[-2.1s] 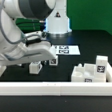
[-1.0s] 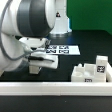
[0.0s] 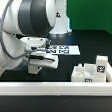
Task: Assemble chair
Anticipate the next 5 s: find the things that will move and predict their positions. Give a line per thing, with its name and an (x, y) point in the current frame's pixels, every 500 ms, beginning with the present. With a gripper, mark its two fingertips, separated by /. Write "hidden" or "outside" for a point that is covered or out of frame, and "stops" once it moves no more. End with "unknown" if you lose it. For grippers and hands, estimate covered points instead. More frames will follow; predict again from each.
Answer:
white chair leg with tags: (36, 66) (39, 62) (41, 59) (51, 53) (57, 51) (64, 54) (73, 58) (77, 60) (78, 62) (79, 63) (78, 64)
gripper: (32, 62)/(39, 63) (34, 58)/(41, 58) (40, 53)/(49, 53) (47, 48)/(56, 49) (52, 49)/(61, 50) (63, 48)/(73, 48) (71, 54)/(80, 54) (73, 56)/(82, 57) (74, 58)/(83, 58) (74, 60)/(83, 61) (74, 61)/(83, 62)

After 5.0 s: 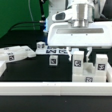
white chair leg with tags: (78, 64) (78, 64) (78, 64) (78, 64) (79, 64) (79, 64) (79, 64) (81, 65) stops
white chair seat with attached leg: (90, 72) (90, 72) (90, 72) (90, 72) (91, 72) (91, 72) (91, 72) (93, 73) stops
gripper: (74, 61)/(83, 62) (69, 61)/(88, 62) (65, 59)/(86, 59) (68, 60)/(89, 60) (74, 60)/(84, 61) (76, 60)/(83, 62) (78, 60)/(80, 64) (80, 60)/(79, 64) (79, 58)/(87, 64) (76, 59)/(91, 63) (73, 61)/(91, 62)

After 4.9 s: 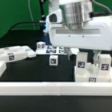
gripper: (73, 60)/(92, 63) (77, 61)/(86, 62) (77, 61)/(83, 63) (77, 60)/(78, 64) (79, 61)/(77, 65) (77, 60)/(89, 65) (74, 61)/(91, 64) (77, 62)/(86, 64) (78, 62)/(84, 64) (79, 62)/(82, 65) (80, 62)/(82, 65)

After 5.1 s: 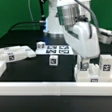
white chair leg with tags: (83, 67) (83, 67) (83, 67) (83, 67) (80, 67) (77, 67) (79, 69) (81, 69) (82, 70) (83, 70) (83, 70)
white chair seat with attached leg: (94, 74) (94, 74) (94, 74) (94, 74) (93, 74) (91, 74) (93, 76) (94, 76) (95, 76) (95, 77) (95, 77)
gripper: (78, 61)/(84, 66) (73, 62)/(91, 65) (69, 63)/(91, 64) (67, 63)/(89, 61) (69, 63)/(85, 62) (72, 63)/(82, 63) (76, 63)/(84, 65) (77, 64)/(81, 66) (80, 64)/(81, 67) (79, 62)/(81, 69) (72, 64)/(87, 69)

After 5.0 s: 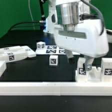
gripper: (72, 64)/(87, 69) (69, 65)/(89, 68) (74, 65)/(93, 67) (79, 65)/(88, 67) (81, 64)/(86, 67) (83, 64)/(83, 68) (83, 64)/(82, 68) (85, 57)/(83, 65) (87, 53)/(86, 60) (87, 51)/(92, 57) (80, 52)/(92, 57)

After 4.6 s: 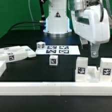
white chair leg with tags: (82, 70) (82, 70) (82, 70) (82, 70) (82, 70) (82, 70) (81, 69) (81, 69) (80, 68) (80, 68) (81, 68)
gripper: (86, 50)/(93, 56) (79, 52)/(93, 57) (76, 52)/(95, 54) (66, 55)/(88, 54) (65, 55)/(87, 54) (62, 57)/(83, 57) (60, 64)/(80, 66) (63, 67)/(84, 69) (64, 71)/(85, 73) (65, 73)/(86, 75) (74, 74)/(77, 74)

